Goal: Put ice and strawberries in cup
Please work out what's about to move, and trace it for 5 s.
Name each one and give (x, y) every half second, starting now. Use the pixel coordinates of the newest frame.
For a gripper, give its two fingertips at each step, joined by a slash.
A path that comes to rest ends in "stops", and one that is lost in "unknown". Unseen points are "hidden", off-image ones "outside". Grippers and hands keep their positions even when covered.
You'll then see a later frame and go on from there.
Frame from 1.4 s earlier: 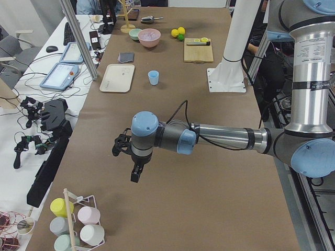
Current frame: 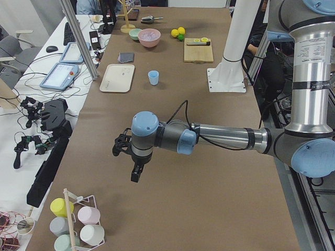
robot's left gripper: (136, 180)/(143, 162) (135, 179)/(143, 161) (135, 178)/(142, 160) (134, 178)/(142, 160) (135, 178)/(142, 160) (135, 179)/(142, 161) (136, 179)/(143, 161) (135, 178)/(142, 161) (134, 176)/(141, 159) (133, 174)/(141, 158) (133, 174)/(141, 157)
robot's right gripper: (165, 4)/outside (165, 4)/outside (165, 4)/outside (165, 3)/outside (165, 4)/outside (160, 4)/outside (153, 16)/(153, 12) (152, 29)/(150, 24) (150, 35)/(147, 31) (151, 39)/(148, 34) (150, 41)/(147, 36)

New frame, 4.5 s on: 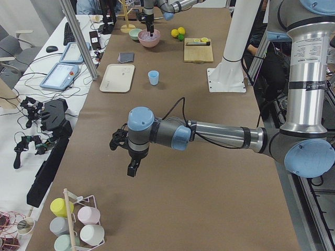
clear ice cube: (149, 38) (149, 38) (149, 38) (149, 38) (148, 37) (150, 44) (151, 53) (153, 62) (152, 69) hidden hidden
robot's left gripper: (133, 175)/(141, 158) (133, 174)/(141, 157) (133, 173)/(141, 156) (132, 173)/(140, 156) (131, 172)/(139, 156) (129, 171)/(138, 155) (129, 171)/(138, 155) (130, 173)/(138, 156) (129, 179)/(137, 162) (126, 181)/(134, 164) (123, 178)/(132, 162)
robot's right gripper: (151, 38)/(148, 34) (150, 41)/(147, 36) (151, 42)/(148, 38) (151, 43)/(149, 40) (148, 41)/(147, 38) (147, 32)/(146, 30) (147, 39)/(147, 37) (152, 63)/(153, 60) (152, 73)/(153, 69) (150, 73)/(152, 70) (153, 75)/(154, 71)

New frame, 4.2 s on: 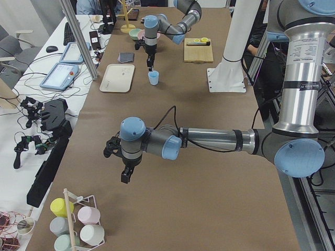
robot's right gripper: (151, 73)/(152, 70) (151, 73)/(152, 70) (153, 75)/(155, 69) (147, 59)/(149, 54) (146, 37)/(145, 32) (150, 32)/(148, 28) (150, 38)/(148, 33) (150, 42)/(148, 37) (150, 42)/(148, 38) stops

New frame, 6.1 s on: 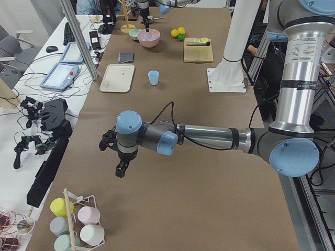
clear ice cube: (148, 31) (150, 46) (152, 62) (153, 70) hidden hidden hidden hidden hidden hidden hidden
robot's left gripper: (122, 175)/(131, 159) (122, 175)/(131, 159) (123, 176)/(132, 160) (123, 176)/(132, 160) (123, 175)/(132, 159) (121, 161)/(132, 147) (133, 141)/(140, 126) (148, 134)/(153, 121) (147, 135)/(152, 123) (145, 137)/(149, 126) (144, 138)/(148, 129)
robot's right gripper: (148, 35)/(147, 33) (154, 50)/(154, 49) (155, 70)/(156, 68) (153, 73)/(154, 71) (153, 75)/(156, 70) (153, 61)/(156, 56) (156, 44)/(157, 39) (156, 38)/(156, 33) stops

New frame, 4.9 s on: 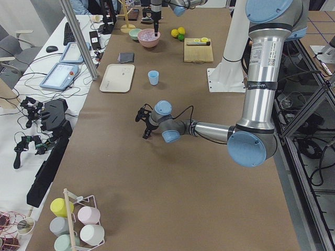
robot's left gripper: (144, 138)/(148, 128) (145, 137)/(147, 132) (138, 120)/(140, 116) (146, 81)/(146, 77) (159, 67)/(159, 63) (152, 68)/(152, 65) (150, 74)/(150, 71) (150, 73)/(151, 64) (141, 77)/(146, 67) (124, 105)/(130, 95) (124, 152)/(132, 137)
robot's right gripper: (156, 39)/(156, 33) (156, 39)/(156, 33) (155, 38)/(155, 33) (156, 38)/(155, 33) (156, 38)/(155, 33) (156, 39)/(155, 33) (156, 40)/(156, 34) (156, 39)/(156, 34) (154, 32)/(154, 27) (154, 16)/(152, 11) (161, 7)/(160, 2)

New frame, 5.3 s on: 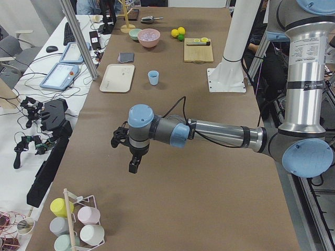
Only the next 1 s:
robot's left gripper: (134, 171)/(142, 155) (137, 183)/(142, 164) (136, 185)/(142, 166)

